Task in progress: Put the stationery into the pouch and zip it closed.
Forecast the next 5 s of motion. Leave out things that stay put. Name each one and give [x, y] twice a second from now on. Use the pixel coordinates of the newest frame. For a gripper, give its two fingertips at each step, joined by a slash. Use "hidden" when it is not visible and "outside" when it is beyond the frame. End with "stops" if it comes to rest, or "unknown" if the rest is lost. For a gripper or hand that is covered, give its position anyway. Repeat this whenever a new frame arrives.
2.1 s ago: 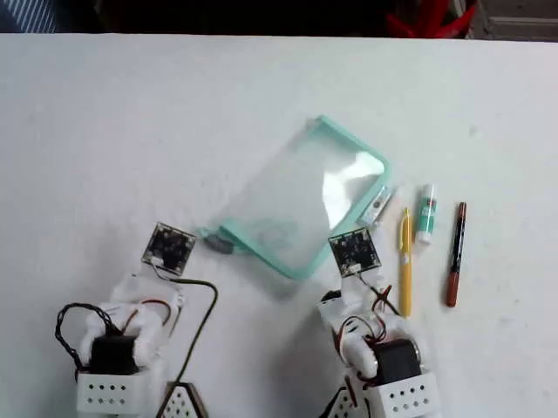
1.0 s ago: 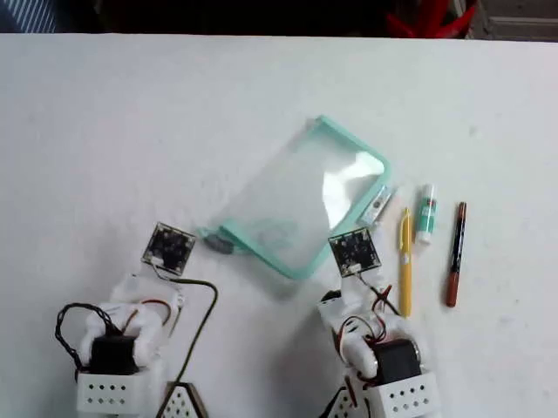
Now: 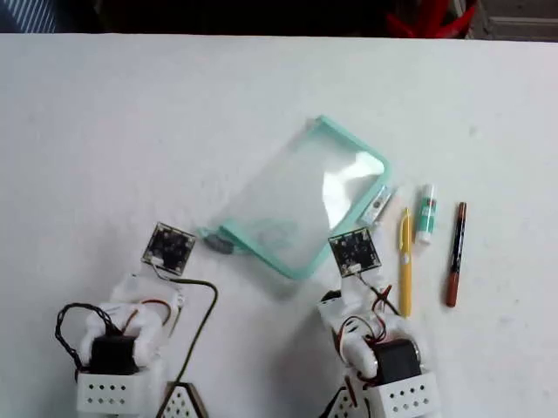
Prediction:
left gripper: [157, 265]/[164, 266] [157, 265]/[164, 266] [157, 262]/[164, 264] [160, 247]/[167, 249] [166, 204]/[171, 204] [152, 206]/[157, 207] [158, 219]/[164, 220] [160, 222]/[172, 222] [160, 222]/[179, 221] stops
right gripper: [339, 291]/[346, 288] [339, 291]/[346, 288] [339, 291]/[346, 288] [339, 291]/[346, 288] [339, 291]/[346, 288] [339, 291]/[346, 288] [339, 291]/[346, 288] [331, 262]/[337, 259] [322, 237]/[328, 234] [322, 258]/[327, 253] [322, 258]/[327, 253]

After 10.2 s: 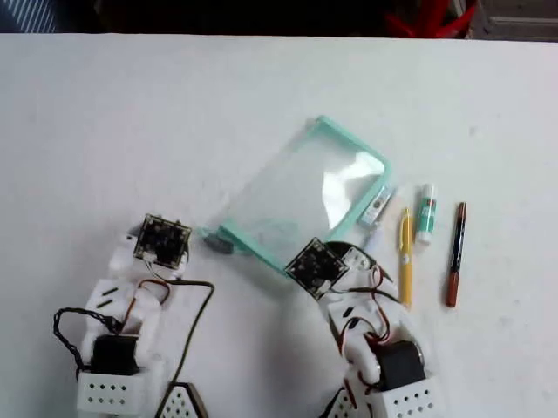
clear pouch with mint zipper: [306, 197] [306, 197] [306, 197] [306, 197] [306, 197] [308, 191] [312, 182] [313, 179] [312, 180] [311, 181] [299, 201]
left gripper: [160, 222]/[179, 221] [160, 222]/[179, 221] [160, 222]/[179, 221] [147, 217]/[166, 217] [134, 213]/[153, 213] [129, 211]/[148, 212] stops
right gripper: [316, 250]/[321, 245] [283, 237]/[288, 231] [250, 225]/[255, 218] [253, 239]/[256, 220] [255, 254]/[258, 223] [263, 256]/[267, 226] [274, 249]/[279, 230] [283, 232]/[289, 219] [290, 208]/[296, 198] [298, 183]/[304, 177] [292, 196]/[301, 185]

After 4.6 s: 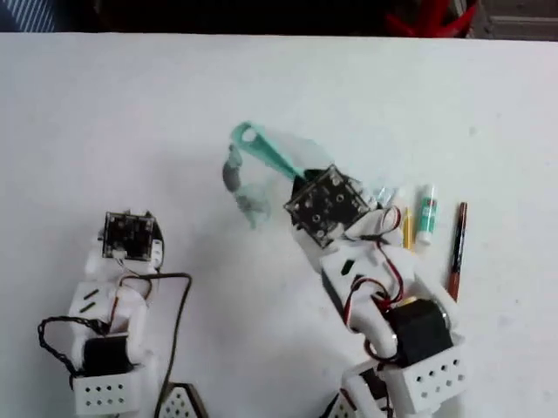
clear pouch with mint zipper: [310, 181] [296, 205] [282, 230] [270, 249] stops
right gripper: [299, 179]/[305, 173] [290, 200]/[300, 188] [282, 222]/[294, 202] [276, 242]/[291, 214] [280, 253]/[295, 220] [282, 262]/[298, 227] [284, 267]/[300, 231] stops

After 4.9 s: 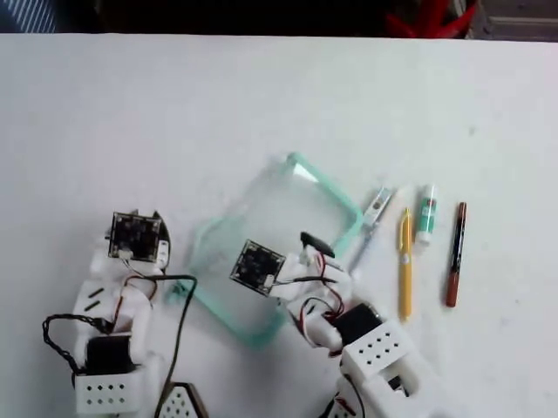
left gripper: [137, 210]/[156, 211] [137, 210]/[156, 211] [137, 210]/[156, 211] [137, 210]/[156, 211] [137, 210]/[156, 211] [137, 210]/[156, 211] [137, 210]/[156, 211] [137, 210]/[156, 211] [112, 211]/[131, 209] [64, 213]/[83, 206] [60, 214]/[79, 207]
right gripper: [287, 268]/[303, 233] [287, 268]/[303, 233] [287, 268]/[303, 233] [285, 270]/[301, 236] [279, 278]/[290, 250] [272, 287]/[280, 264] [272, 285]/[280, 266] [272, 282]/[283, 260] [257, 278]/[271, 240] [231, 276]/[244, 229] [211, 312]/[214, 266]

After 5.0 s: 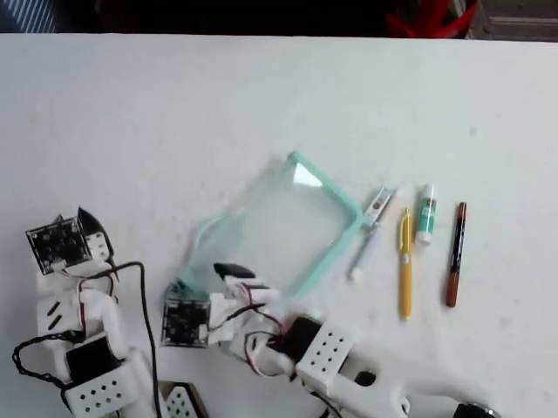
clear pouch with mint zipper: [270, 249] [282, 228] [298, 210] [311, 196] [313, 197] [305, 187] [292, 189] [248, 233] [208, 260] [231, 225] [254, 190]
left gripper: [60, 214]/[79, 207] [60, 214]/[79, 207] [63, 213]/[82, 206] [65, 212]/[85, 206] [65, 212]/[85, 206] [90, 218]/[144, 213] [146, 223]/[219, 239] [199, 223]/[259, 273] [194, 220]/[243, 266] [205, 216]/[241, 247] [216, 212]/[239, 227]
right gripper: [211, 312]/[214, 266] [224, 293]/[230, 246] [229, 295]/[236, 251] [235, 295]/[242, 252] [236, 269]/[239, 253] [239, 219]/[243, 211] [241, 189]/[245, 182] [214, 231]/[217, 222] [193, 268]/[194, 257] [208, 225]/[211, 215] [224, 182]/[228, 173]

